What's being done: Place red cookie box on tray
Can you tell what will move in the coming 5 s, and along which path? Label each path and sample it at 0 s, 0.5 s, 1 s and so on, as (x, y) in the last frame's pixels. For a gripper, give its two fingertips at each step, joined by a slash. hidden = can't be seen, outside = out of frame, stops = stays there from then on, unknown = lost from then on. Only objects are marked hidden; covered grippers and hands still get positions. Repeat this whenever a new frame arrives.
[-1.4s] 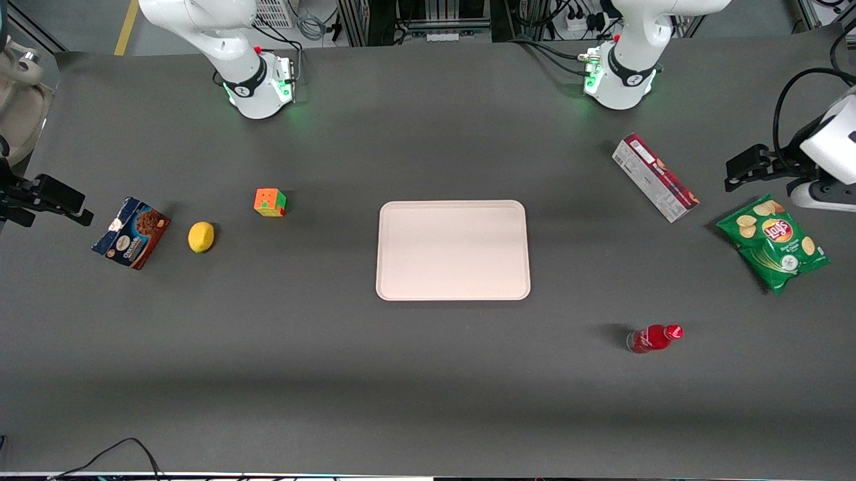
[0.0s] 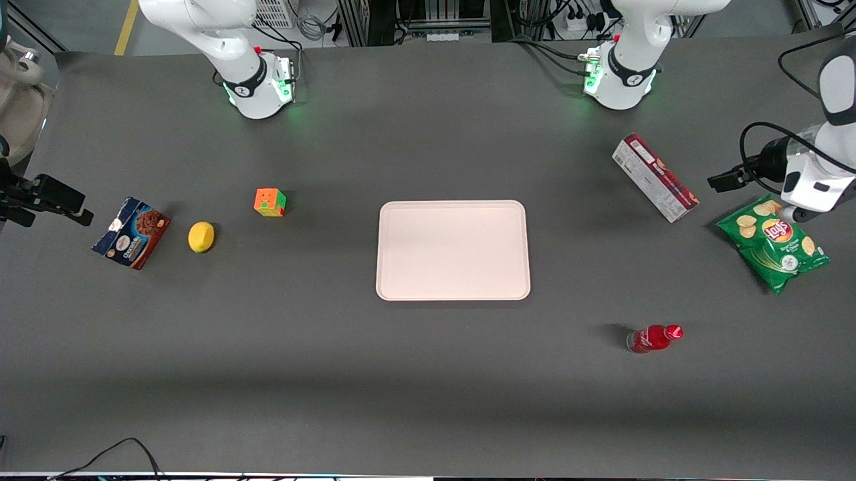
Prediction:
red cookie box: (655, 178) (655, 178) (655, 178) (655, 178) (654, 177) (652, 175) (651, 174) (649, 173) (598, 181) (534, 223) (518, 236)
gripper: (711, 181)/(747, 163) (685, 183)/(714, 162) (660, 183)/(685, 165) (655, 187)/(679, 168) (652, 190)/(675, 171) (655, 184)/(663, 176) (654, 178)/(662, 171) (645, 181)/(657, 176) (591, 188)/(605, 185) (525, 234)/(538, 234) (508, 249)/(520, 248)

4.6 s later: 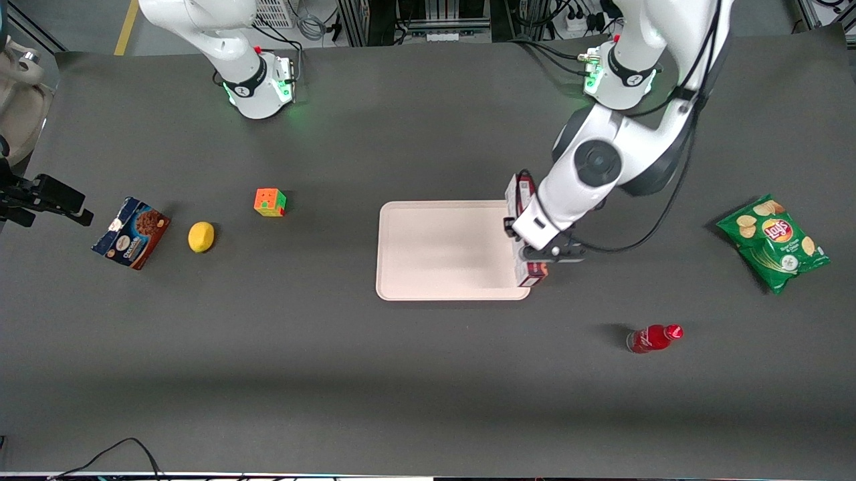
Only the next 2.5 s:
red cookie box: (526, 228) (516, 238) (508, 245) stops
gripper: (518, 237)/(531, 237) (506, 249)/(518, 248) (500, 251)/(512, 250) (492, 254)/(517, 252) (494, 263)/(530, 259) (556, 261)/(595, 259)

